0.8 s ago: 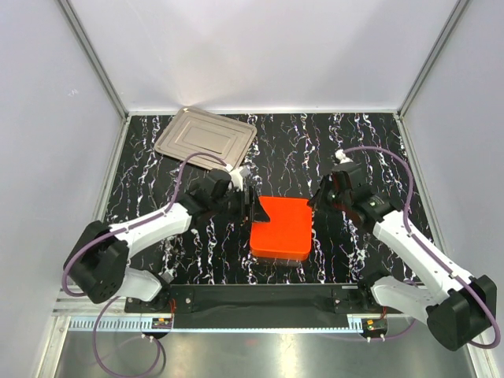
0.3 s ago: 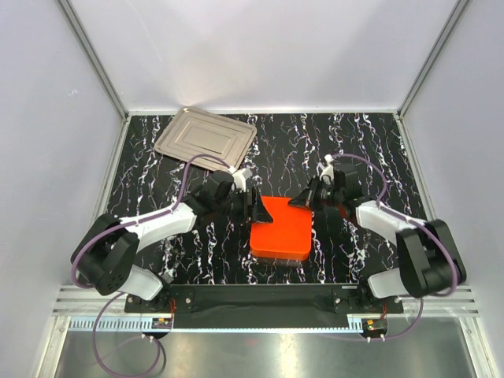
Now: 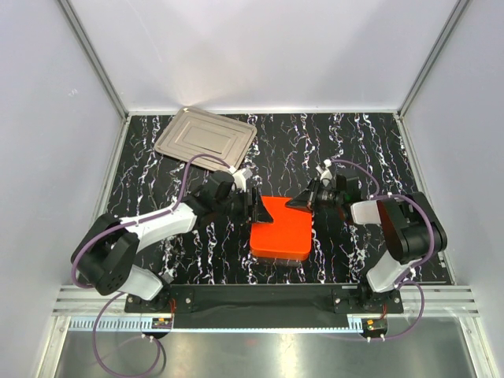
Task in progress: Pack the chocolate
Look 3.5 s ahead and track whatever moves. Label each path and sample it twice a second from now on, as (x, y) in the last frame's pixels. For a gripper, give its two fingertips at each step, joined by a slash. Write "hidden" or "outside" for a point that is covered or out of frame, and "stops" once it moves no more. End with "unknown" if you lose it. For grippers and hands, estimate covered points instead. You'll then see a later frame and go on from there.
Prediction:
robot's left gripper: (259, 221)/(273, 220) (258, 221)/(272, 220) (253, 223)/(268, 221) (251, 225)/(266, 224) (246, 227)/(261, 226) (243, 212)/(259, 213) (239, 217)/(256, 217) (229, 197)/(252, 201)
robot's right gripper: (288, 204)/(288, 204) (288, 201)/(288, 201) (297, 205)/(297, 205) (297, 229)/(297, 229) (298, 225)/(298, 225) (312, 227)/(312, 227) (309, 244)/(309, 244) (303, 194)/(328, 202)

